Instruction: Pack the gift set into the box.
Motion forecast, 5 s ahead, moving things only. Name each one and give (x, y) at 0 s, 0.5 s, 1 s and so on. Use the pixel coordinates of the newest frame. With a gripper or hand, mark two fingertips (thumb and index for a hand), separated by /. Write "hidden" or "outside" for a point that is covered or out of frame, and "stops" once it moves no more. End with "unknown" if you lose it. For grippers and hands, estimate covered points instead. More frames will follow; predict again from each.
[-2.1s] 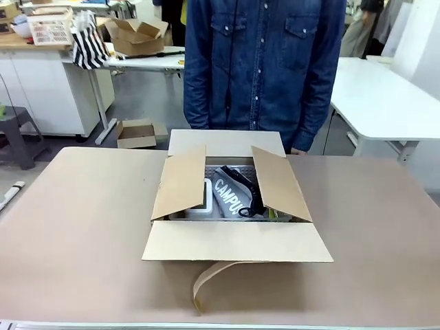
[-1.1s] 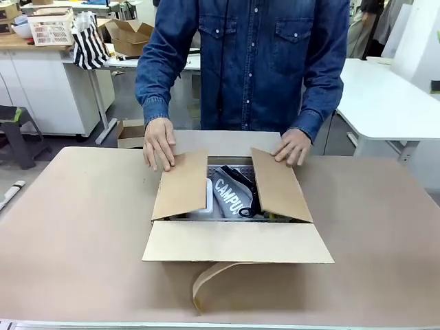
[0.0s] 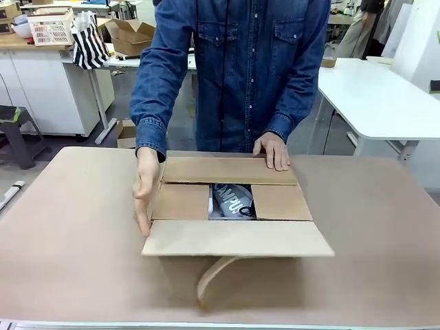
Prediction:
hand on the left: (137, 195)/(147, 235) (186, 188)/(177, 206) (187, 198)/(179, 229) (186, 175)/(168, 196) (202, 157)/(180, 167) (207, 154)/(184, 166) stops
hand on the right: (254, 154)/(270, 167) (250, 157)/(270, 168) (231, 147)/(247, 160) (249, 166)/(263, 183) (267, 181)/(286, 201) (263, 158)/(278, 172) (262, 152)/(275, 162) stops
robot's left gripper: outside/(13, 112) outside/(13, 112) outside/(13, 112) outside/(13, 112) outside/(13, 112) outside/(13, 112) outside/(13, 112) outside/(13, 112) outside/(13, 112) (9, 89)/(45, 114) (159, 130)/(157, 126)
robot's right gripper: (428, 86)/(439, 34) (428, 86)/(439, 35) (428, 86)/(439, 35) (428, 86)/(439, 35) (428, 86)/(439, 35) (428, 86)/(439, 35) (428, 86)/(439, 35) (428, 86)/(439, 35) (428, 86)/(439, 35) (406, 90)/(406, 49) (281, 144)/(281, 141)

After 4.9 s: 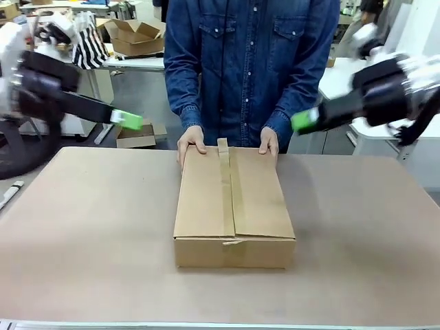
hand on the left: (206, 153)/(183, 168) (206, 153)/(184, 168) (206, 153)/(184, 168) (206, 153)/(184, 168) (206, 153)/(184, 168) (206, 153)/(184, 168) (206, 153)/(184, 168) (205, 149)/(184, 163) (235, 146)/(222, 156) (263, 149)/(257, 156) (281, 140)/(275, 147)
hand on the right: (261, 153)/(276, 164) (262, 153)/(276, 164) (263, 153)/(276, 164) (263, 153)/(276, 164) (263, 153)/(277, 164) (263, 153)/(277, 163) (263, 153)/(277, 163) (265, 150)/(276, 160) (288, 135)/(295, 142) (324, 89)/(331, 90) (341, 65)/(349, 65)
robot's left gripper: (136, 123)/(138, 121) (180, 141)/(177, 135) (200, 161)/(200, 143) (201, 205)/(202, 177) (201, 209)/(201, 182) (203, 209)/(202, 183) (206, 207)/(204, 182) stops
robot's right gripper: (299, 130)/(295, 120) (269, 157)/(275, 161) (266, 159)/(277, 176) (269, 177)/(278, 200) (264, 177)/(271, 200) (257, 180)/(262, 202) stops

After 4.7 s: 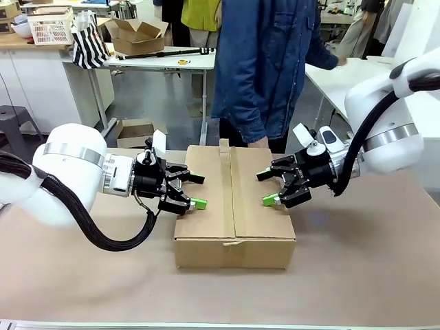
roll of brown packing tape: hidden (345, 67) (330, 72) (299, 82) (262, 93) (238, 102) (243, 118) (239, 131) (238, 131) (239, 122) (274, 124)
hand on the left: (269, 151)/(263, 159) (289, 132)/(283, 140) (311, 90)/(308, 99) (294, 68)/(294, 79) (251, 72)/(249, 79) (230, 81)/(227, 86) (239, 232)/(228, 237) (235, 262)/(206, 283) (252, 190)/(239, 217) (241, 135)/(230, 141) (232, 139)/(224, 141)
hand on the right: (338, 65)/(346, 63) (343, 66)/(351, 66) (337, 62)/(349, 67) (316, 63)/(324, 65) (267, 71)/(269, 80) (242, 78)/(243, 89) (241, 107)/(228, 107) (237, 128)/(233, 121) (233, 119)/(240, 129) (234, 115)/(242, 127) (265, 114)/(278, 125)

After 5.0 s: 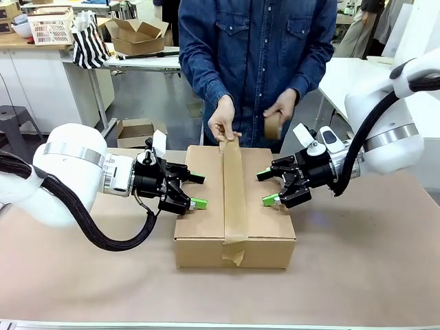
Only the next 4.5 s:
roll of brown packing tape: (274, 124) (283, 151) (284, 152) (285, 153) stops
hand on the left: (232, 139)/(224, 141) (232, 146)/(225, 146) outside outside outside (189, 155)/(184, 162) (197, 149)/(191, 160) (202, 148)/(195, 160) stops
hand on the right: (265, 114)/(278, 125) (278, 148)/(287, 153) (278, 149)/(288, 154) (278, 150)/(289, 154) (280, 152)/(291, 154) (278, 150)/(288, 156) stops
robot's left gripper: (206, 206)/(204, 181) (206, 206)/(204, 181) (206, 206)/(204, 181) (206, 206)/(204, 181) (206, 206)/(204, 181) (206, 206)/(204, 181) (193, 199)/(191, 181) (155, 162)/(151, 160) (105, 132)/(109, 139) (109, 131)/(111, 136)
robot's right gripper: (258, 180)/(263, 202) (258, 180)/(263, 202) (258, 180)/(263, 202) (258, 180)/(263, 202) (258, 180)/(263, 202) (258, 180)/(263, 202) (264, 168)/(265, 182) (317, 139)/(311, 131) (362, 177)/(373, 160) (365, 179)/(376, 163)

